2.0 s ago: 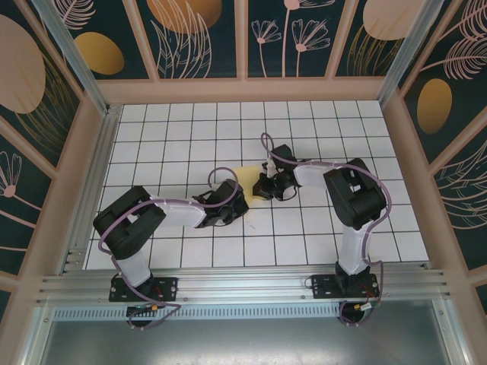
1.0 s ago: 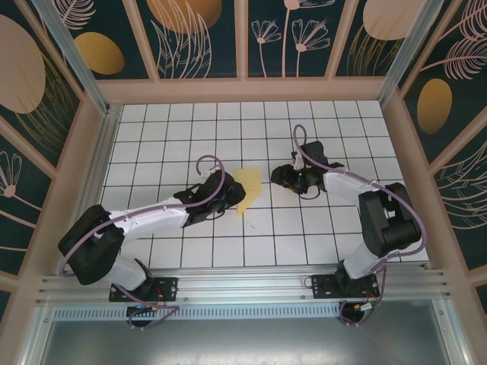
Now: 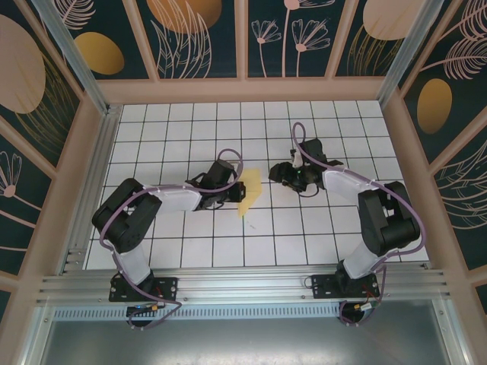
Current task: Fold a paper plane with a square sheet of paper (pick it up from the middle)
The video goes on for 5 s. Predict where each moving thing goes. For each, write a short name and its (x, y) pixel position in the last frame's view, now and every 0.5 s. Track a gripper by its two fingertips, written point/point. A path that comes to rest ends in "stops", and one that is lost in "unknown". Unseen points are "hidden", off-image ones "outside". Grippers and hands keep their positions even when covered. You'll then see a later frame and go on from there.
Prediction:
yellow paper sheet: (247, 187) (247, 194) (247, 193) (247, 192) (246, 192) (245, 192) (249, 192) (254, 193) (259, 193) stops
robot's left gripper: (243, 192)/(243, 192) (244, 196)/(244, 196) (244, 196)/(244, 196) (244, 193)/(244, 193) (241, 192)/(241, 192) (240, 194)/(240, 194) (230, 193)/(238, 192) (238, 202)/(243, 201) (249, 203)/(253, 203) (252, 208)/(252, 208) (252, 209)/(252, 208)
robot's right gripper: (271, 177)/(283, 183) (269, 190)/(281, 196) (263, 191)/(271, 196) (258, 199)/(264, 203) (253, 198)/(258, 200) (252, 196)/(255, 197) (253, 197)/(253, 197) (263, 201)/(263, 201) (267, 202)/(267, 202) (267, 201)/(267, 201) (265, 198)/(265, 198)

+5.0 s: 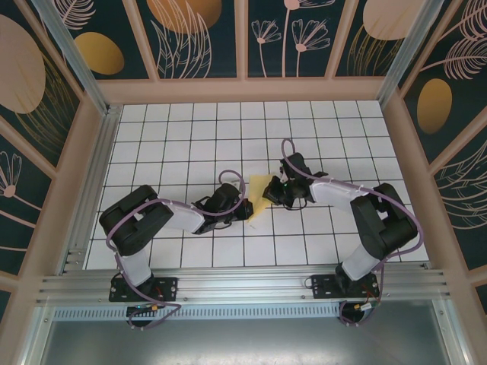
robot's left gripper: (252, 208)/(252, 208) (253, 208)/(253, 208) (244, 193)/(244, 193) (248, 195)/(248, 195) (248, 198)/(249, 198) (249, 198)/(249, 198) (249, 198)/(249, 197) (248, 197)/(248, 197) (244, 196)/(244, 196) (242, 193)/(242, 193) (241, 186)/(241, 186)
robot's right gripper: (265, 198)/(265, 198) (261, 194)/(261, 194) (264, 197)/(264, 197) (265, 198)/(265, 198) (263, 197)/(263, 197) (257, 191)/(257, 191) (252, 187)/(252, 187) stops

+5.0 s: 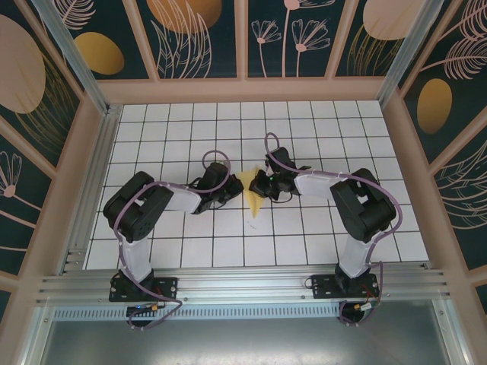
robot's left gripper: (241, 186)/(241, 186) (242, 185)/(242, 185) (244, 185)/(244, 185) (241, 179)/(241, 178) (241, 179)/(241, 179) (241, 179)/(241, 179) (240, 179)/(240, 179) (237, 201)/(241, 198) (247, 210)/(249, 207) (247, 207)/(251, 204) (249, 204)/(249, 204)

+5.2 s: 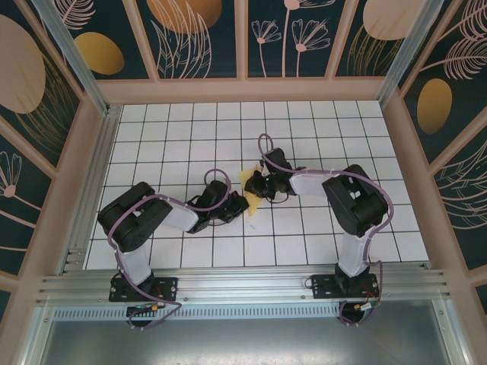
robot's left gripper: (248, 205)/(248, 205) (247, 206)/(247, 206) (246, 206)/(246, 206) (245, 206)/(245, 206) (244, 206)/(244, 206) (235, 201)/(237, 198) (233, 186)/(237, 182) stops
robot's right gripper: (246, 190)/(248, 191) (257, 175)/(264, 178) (252, 188)/(257, 189) (252, 190)/(257, 190) (249, 190)/(254, 190) (247, 190)/(254, 189) (247, 190)/(254, 189) (246, 190)/(254, 189) (246, 190)/(253, 189) (244, 189)/(253, 189) (247, 197)/(255, 197)

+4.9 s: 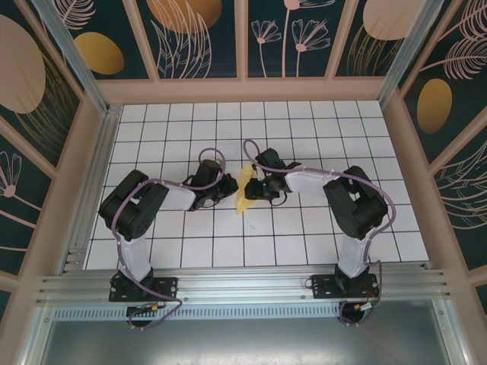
robot's right gripper: (248, 196)/(255, 196) (242, 197)/(250, 198) (242, 199)/(250, 200) (243, 199)/(250, 200) (243, 200)/(251, 199) (244, 200)/(252, 198) (249, 193)/(256, 193) (243, 200)/(244, 200) (243, 205)/(244, 205) stops

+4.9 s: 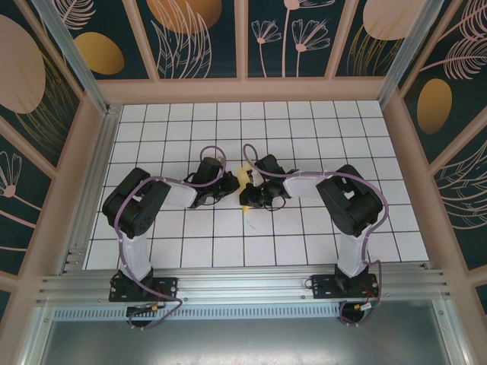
robot's right gripper: (241, 204)/(242, 204) (240, 207)/(241, 207) (239, 207)/(241, 208) (238, 209)/(240, 209) (237, 210)/(239, 211) (245, 188)/(249, 189) (246, 195)/(252, 196) stops

